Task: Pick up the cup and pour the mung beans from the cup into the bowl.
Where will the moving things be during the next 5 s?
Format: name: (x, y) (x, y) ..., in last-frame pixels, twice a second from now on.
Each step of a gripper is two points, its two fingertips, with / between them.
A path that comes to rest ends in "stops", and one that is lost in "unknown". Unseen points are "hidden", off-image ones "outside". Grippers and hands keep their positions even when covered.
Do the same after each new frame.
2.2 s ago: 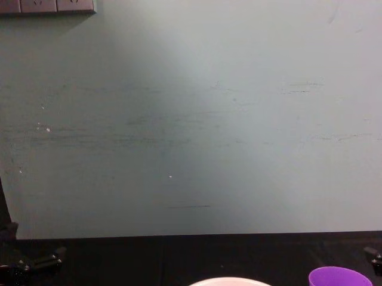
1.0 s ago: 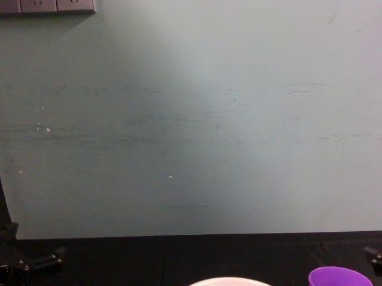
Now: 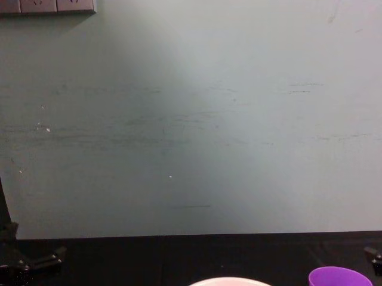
right gripper: (366, 251)/(381, 228) outside outside outside outside (310, 285)/(356, 282) (307, 285)/(352, 281) (303, 285)/(345, 279) stops

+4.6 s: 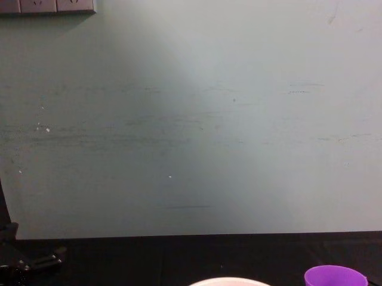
purple plastic cup: (336, 280) (336, 280) (341, 268) (347, 207) (351, 174) (352, 161) stops
right gripper: (305, 285)/(343, 279) (305, 285)/(343, 280) (309, 261)/(348, 248) (312, 193)/(353, 182) (315, 159)/(356, 150) (317, 145)/(357, 138) stops

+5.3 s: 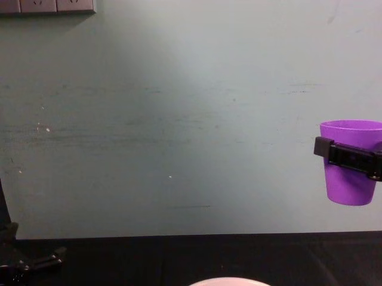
right gripper: (316, 146)/(357, 139) (316, 146)/(357, 139) (316, 146)/(357, 139) (316, 146)/(357, 139) (316, 146)/(357, 139) (316, 146)/(357, 139) (316, 146)/(357, 139) (316, 146)/(357, 139) (316, 146)/(357, 139) (316, 146)/(357, 139) (309, 147)/(349, 138)

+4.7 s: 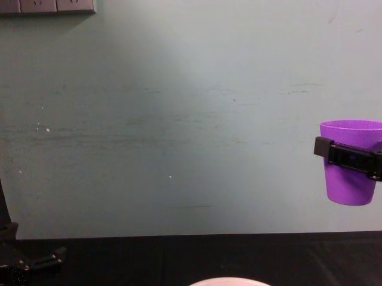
purple plastic cup: (352, 162) (340, 162) (324, 186) (310, 215) (304, 226) (304, 233) (301, 240) (295, 246) (289, 248) (285, 250) (284, 250)
mung beans: hidden hidden hidden (312, 234) (313, 237) (314, 242) (312, 247) (304, 251) (296, 253) (290, 256) (289, 258)
right gripper: (316, 146)/(357, 139) (305, 147)/(344, 138) (289, 180)/(326, 161) (277, 224)/(307, 186) (275, 246)/(297, 196) (279, 256)/(293, 202) (279, 265)/(287, 208) (276, 268)/(279, 213) (272, 269)/(271, 215) (268, 270)/(266, 216) (268, 270)/(265, 217)

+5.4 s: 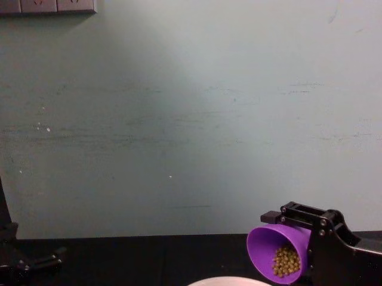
purple plastic cup: (284, 250) (286, 250) (289, 250) (289, 248) (285, 246) (281, 242) (280, 238) (281, 234) (287, 228) (318, 221) (350, 215)
mung beans: (288, 260) (289, 262) (290, 263) (289, 265) (285, 267) (279, 267) (276, 268) (277, 270) hidden hidden hidden
right gripper: (267, 270)/(264, 217) (269, 270)/(266, 217) (272, 270)/(267, 217) (271, 269)/(267, 217) (268, 268)/(262, 217) (264, 265)/(257, 216) (262, 262)/(254, 214) (262, 260)/(253, 212) (266, 254)/(259, 209) (293, 243)/(303, 196) (319, 231)/(346, 183)

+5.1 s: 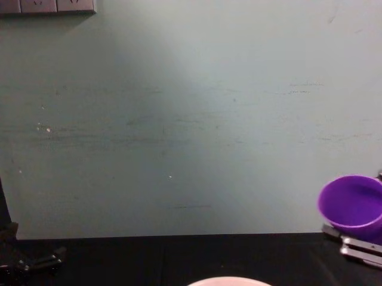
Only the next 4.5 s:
purple plastic cup: (356, 213) (372, 247) (361, 269) (349, 275) (344, 278) (339, 282) (343, 282) (350, 283) stops
right gripper: (325, 229)/(355, 181) (354, 259)/(381, 233) (336, 279)/(368, 258) (316, 283)/(354, 262) (310, 285)/(346, 265) (304, 285)/(338, 268) (309, 285)/(343, 262) (352, 213)/(381, 194) outside outside

